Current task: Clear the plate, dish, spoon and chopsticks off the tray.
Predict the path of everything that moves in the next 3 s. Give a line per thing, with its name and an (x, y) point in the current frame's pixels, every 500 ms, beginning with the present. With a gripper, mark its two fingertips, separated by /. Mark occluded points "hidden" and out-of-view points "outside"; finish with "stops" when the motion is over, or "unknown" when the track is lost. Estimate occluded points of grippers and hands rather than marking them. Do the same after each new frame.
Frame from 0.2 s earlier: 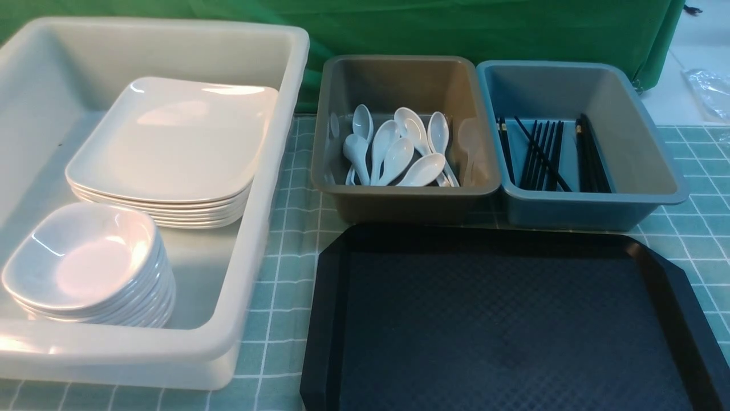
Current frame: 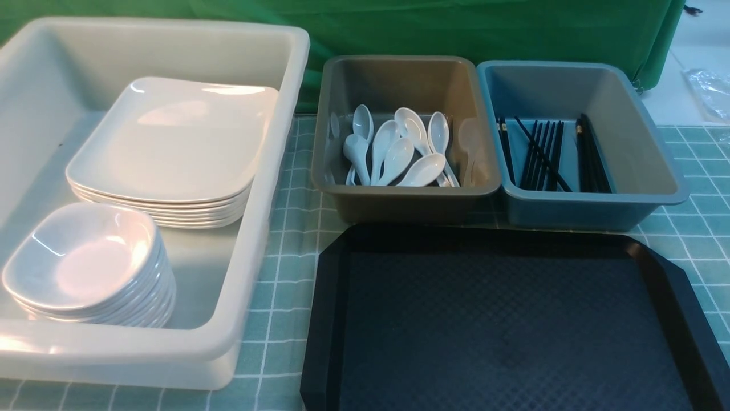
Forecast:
robot's left gripper: outside (22, 367)/(24, 368) (27, 372)/(29, 373) stops

